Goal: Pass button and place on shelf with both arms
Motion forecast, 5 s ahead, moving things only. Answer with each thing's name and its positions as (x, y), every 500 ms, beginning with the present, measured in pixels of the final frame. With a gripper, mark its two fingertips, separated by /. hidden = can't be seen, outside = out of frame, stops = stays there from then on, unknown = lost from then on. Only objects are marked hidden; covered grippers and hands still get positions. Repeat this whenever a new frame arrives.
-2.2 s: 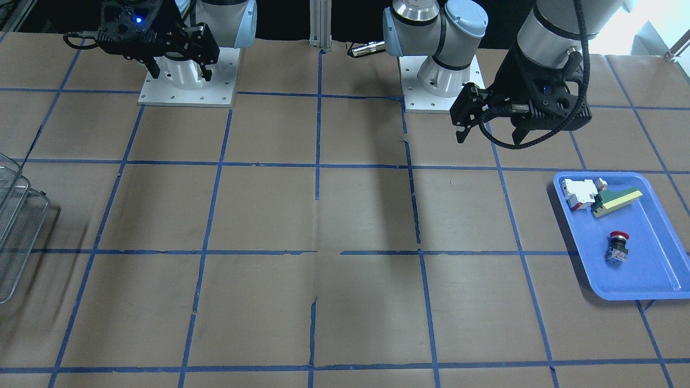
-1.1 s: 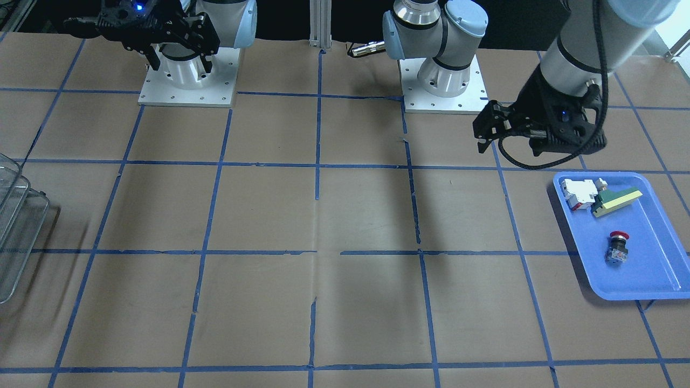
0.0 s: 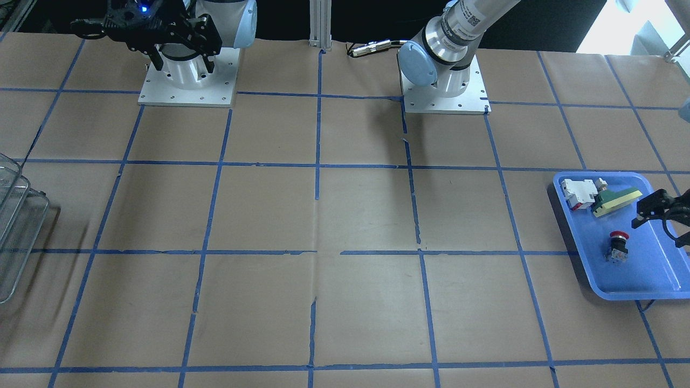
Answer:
red-capped push button: (617, 247) (617, 247) (617, 247) (617, 247) (617, 246) (618, 244) (582, 230) (498, 201) (415, 176) (352, 159) (324, 150)
robot's left gripper: (673, 243)/(633, 226) (654, 254)/(619, 233) (640, 259)/(604, 239) (641, 254)/(604, 237) (633, 248)/(600, 233) (621, 244)/(608, 238) (618, 232)/(604, 225) (524, 208)/(512, 196) (418, 180)/(411, 166) (349, 164)/(344, 150) (321, 158)/(315, 145)
robot's right gripper: (209, 72)/(162, 69) (207, 75)/(160, 71) (203, 81)/(154, 77) (204, 81)/(155, 77) (201, 86)/(155, 80) (217, 112)/(180, 101) (226, 117)/(203, 101) (233, 109)/(223, 88) (241, 119)/(244, 93) (246, 147)/(253, 112) (247, 155)/(255, 118)

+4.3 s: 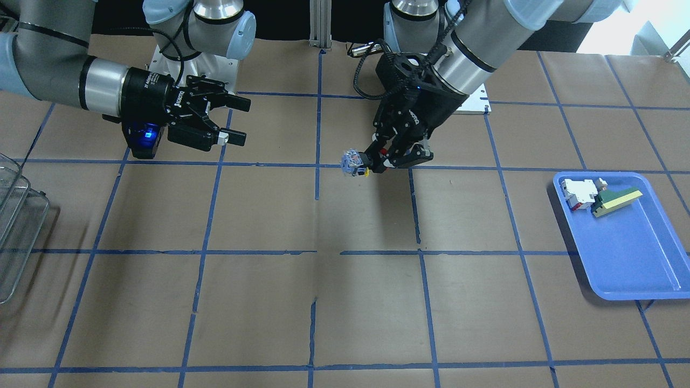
red-capped push button: (362, 162) (335, 153) (307, 145) (293, 141) (291, 141) (291, 141) (291, 141) (291, 141) (292, 142) (293, 142) (247, 149)
robot's left gripper: (375, 171)/(368, 157) (328, 160)/(323, 147) (312, 154)/(307, 141) (305, 150)/(301, 137) (304, 151)/(300, 138) (304, 152)/(300, 139) (304, 152)/(300, 139) (304, 152)/(300, 139) (304, 152)/(300, 138) (309, 157)/(299, 127) (377, 171)/(351, 132)
robot's right gripper: (245, 139)/(250, 107) (247, 152)/(255, 113) (261, 158)/(265, 122) (267, 164)/(270, 127) (268, 167)/(271, 130) (276, 166)/(277, 129) (280, 164)/(280, 126) (286, 158)/(285, 135) (287, 154)/(287, 137) (287, 153)/(287, 137) (269, 162)/(269, 146)

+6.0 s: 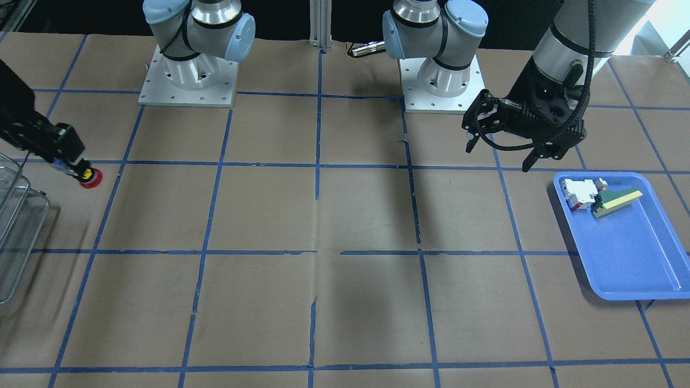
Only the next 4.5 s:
robot's left gripper: (521, 167)/(470, 151) (530, 139)/(476, 130) (530, 138)/(476, 130) (531, 140)/(477, 136) stops
robot's right gripper: (77, 169)/(58, 164) outside outside outside outside outside outside (114, 103)/(65, 91) (167, 102)/(118, 89) (186, 102)/(138, 91)

